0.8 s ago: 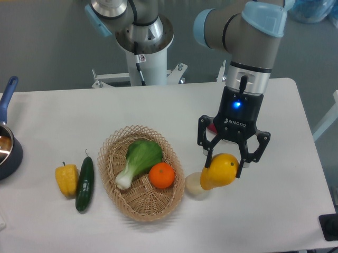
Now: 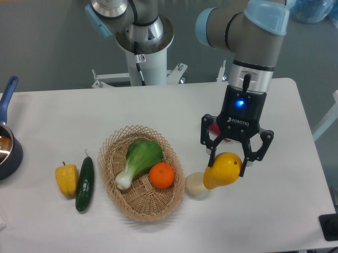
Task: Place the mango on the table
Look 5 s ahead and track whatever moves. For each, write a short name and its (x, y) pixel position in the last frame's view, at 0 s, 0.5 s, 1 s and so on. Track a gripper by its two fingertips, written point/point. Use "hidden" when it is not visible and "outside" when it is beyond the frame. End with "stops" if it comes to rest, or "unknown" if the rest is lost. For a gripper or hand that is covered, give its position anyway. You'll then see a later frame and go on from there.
yellow mango: (223, 170) (232, 172) (241, 174) (256, 159) (268, 137) (270, 127) (267, 127) (260, 130) (258, 130) stops
gripper: (239, 170)/(219, 164) (238, 172)/(218, 166) (253, 177)/(235, 171) (262, 166)/(248, 159) (272, 142)/(262, 133) (272, 133)/(263, 122) (263, 139)/(256, 127) (256, 142)/(248, 131) (257, 141)/(250, 130) (254, 142)/(246, 131) (253, 143)/(245, 130)

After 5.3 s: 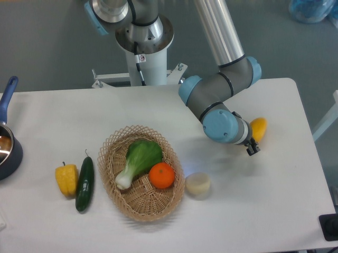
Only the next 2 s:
gripper: (254, 144)/(245, 130) (256, 147)/(243, 128) (262, 153)/(245, 132) (261, 161)/(226, 149) (329, 123)/(287, 119)

